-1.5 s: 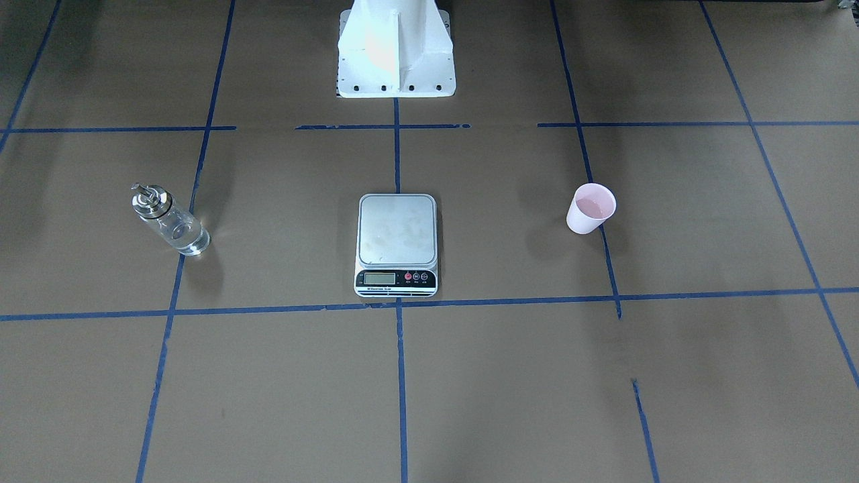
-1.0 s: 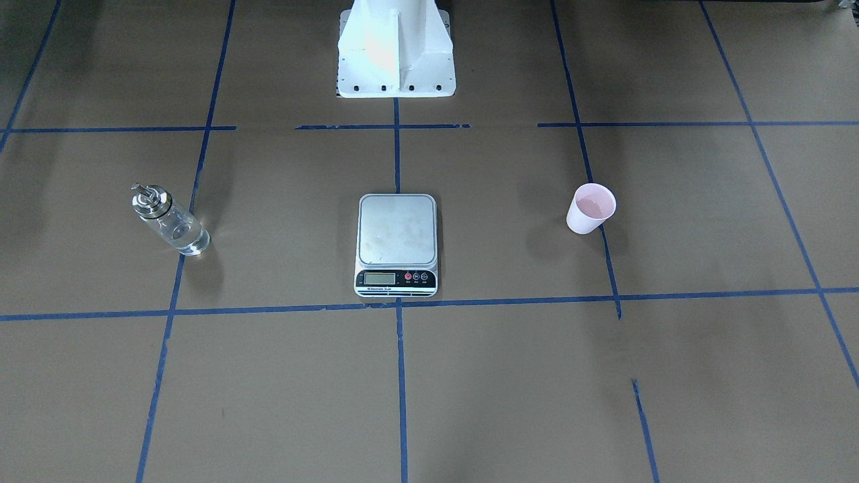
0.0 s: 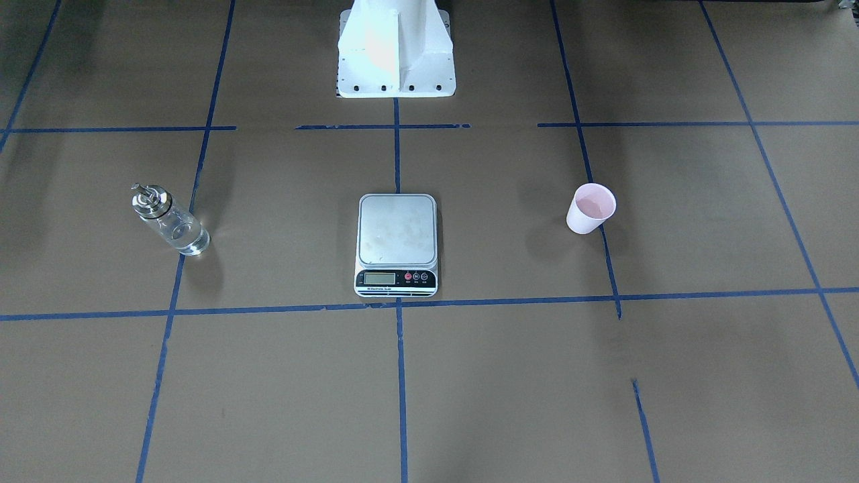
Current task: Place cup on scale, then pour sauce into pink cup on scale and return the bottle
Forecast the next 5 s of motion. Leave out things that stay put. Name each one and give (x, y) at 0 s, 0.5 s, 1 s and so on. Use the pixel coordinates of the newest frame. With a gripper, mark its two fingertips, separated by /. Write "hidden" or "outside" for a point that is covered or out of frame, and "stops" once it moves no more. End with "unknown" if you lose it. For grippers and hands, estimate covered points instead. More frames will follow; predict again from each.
pink cup: (591, 208) (591, 208) (591, 208) (591, 208) (591, 208) (591, 208) (591, 208) (588, 208) (564, 205) (496, 206) (412, 209)
robot's left gripper: outside outside outside/(845, 188) (763, 218)/(712, 195) (705, 219)/(656, 207) (661, 214)/(623, 206) (628, 206)/(594, 198) (614, 206)/(600, 202) (577, 205)/(576, 205) (468, 208)/(466, 207) (417, 211)/(415, 211)

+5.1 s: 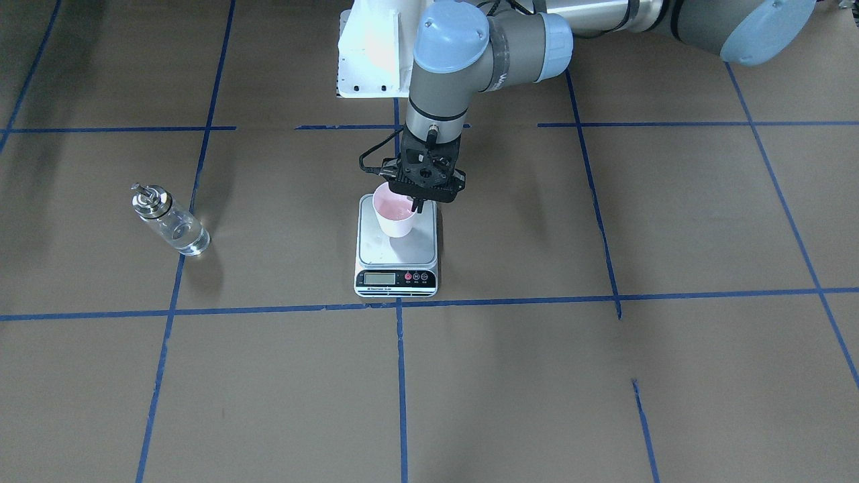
robot's left gripper: (415, 210)/(414, 209) (413, 215)/(411, 214) (434, 216)/(400, 208) (497, 211)/(445, 196) (663, 207)/(603, 188) outside/(835, 186) outside outside stops
robot's right gripper: outside outside outside outside outside (95, 141)/(42, 159) (167, 128)/(111, 139) (213, 149)/(160, 154) (215, 184)/(166, 189) (210, 192)/(161, 197) (208, 199)/(156, 202)

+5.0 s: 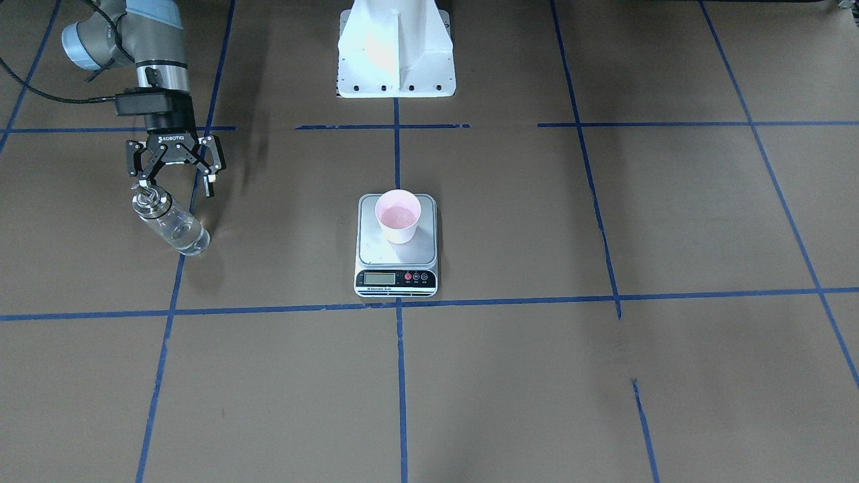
clear glass bottle with metal spout: (172, 221) (172, 221) (172, 221) (172, 221) (173, 221) (177, 221) (183, 219) (193, 217) (194, 216) (197, 209) (215, 203)
robot's right gripper: (209, 198)/(157, 202) (203, 204)/(151, 207) (194, 212)/(141, 214) (196, 219)/(142, 221) (188, 227)/(133, 227) (188, 232)/(148, 233) (191, 231)/(152, 232) (207, 227)/(167, 229) (208, 227)/(168, 229) (222, 214)/(178, 217) (244, 210)/(200, 213)

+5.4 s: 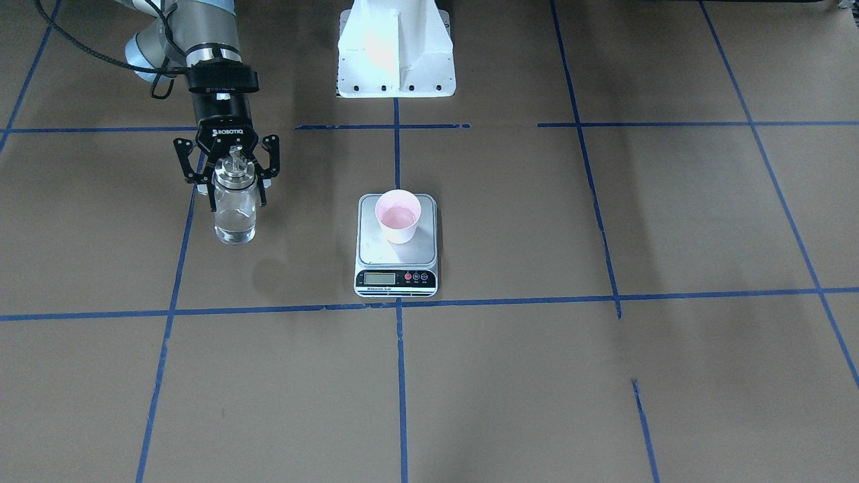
clear glass bottle with metal spout: (235, 200) (249, 199) (264, 197) (278, 205) (286, 210) (291, 214) stops
robot's right gripper: (256, 207)/(212, 211) (298, 212)/(257, 211) (297, 211)/(266, 203) (311, 216)/(287, 207) (321, 221)/(304, 211) (328, 233)/(316, 224) (326, 239)/(318, 229) (323, 237)/(320, 226) stops

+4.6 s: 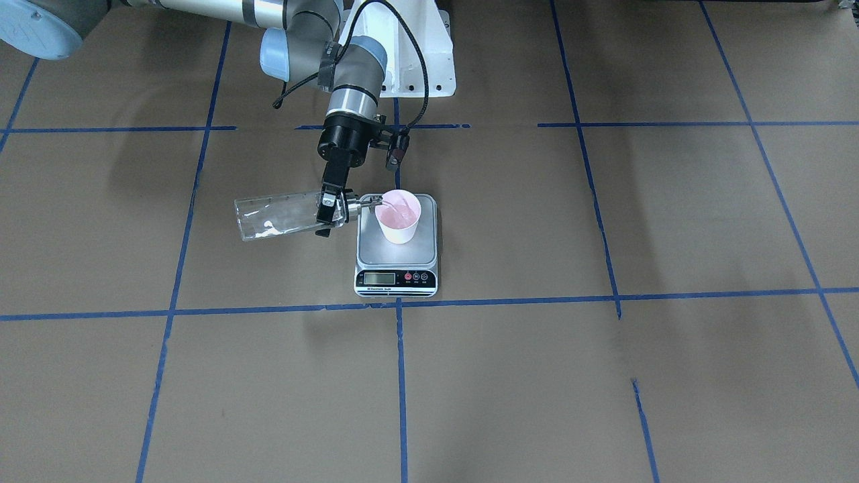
clear glass bottle with metal spout: (297, 215) (297, 215) (297, 215) (297, 215) (297, 216) (300, 216) (309, 219) (320, 218) (331, 217) (297, 216) (262, 215)
robot's right gripper: (321, 235)/(322, 223) (321, 235)/(322, 223) (321, 235)/(322, 223) (321, 235)/(322, 223) (322, 235)/(322, 222) (328, 234)/(321, 221) (338, 233)/(324, 222) (356, 228)/(328, 225) (360, 222)/(324, 222) (356, 210)/(314, 214) (311, 219)/(270, 222)

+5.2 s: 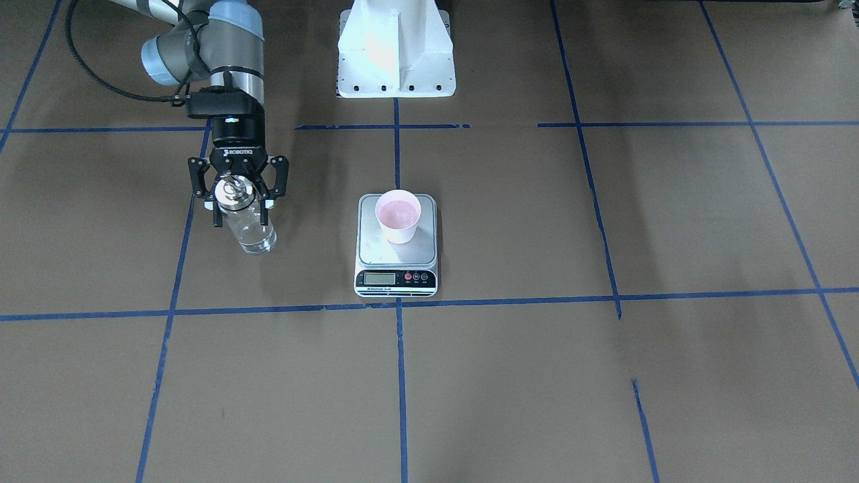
clear glass bottle with metal spout: (246, 215) (225, 220) (204, 224) (183, 229) (179, 229) (179, 230) (180, 232) (180, 231) stops
robot's right gripper: (266, 225)/(225, 227) (220, 231)/(182, 231) (194, 237)/(156, 235) (188, 242)/(150, 238) (185, 243)/(147, 239) (190, 242)/(146, 239) (188, 244)/(138, 241) (192, 243)/(141, 240) (194, 241)/(141, 238) (208, 234)/(155, 233) (218, 229)/(165, 228)

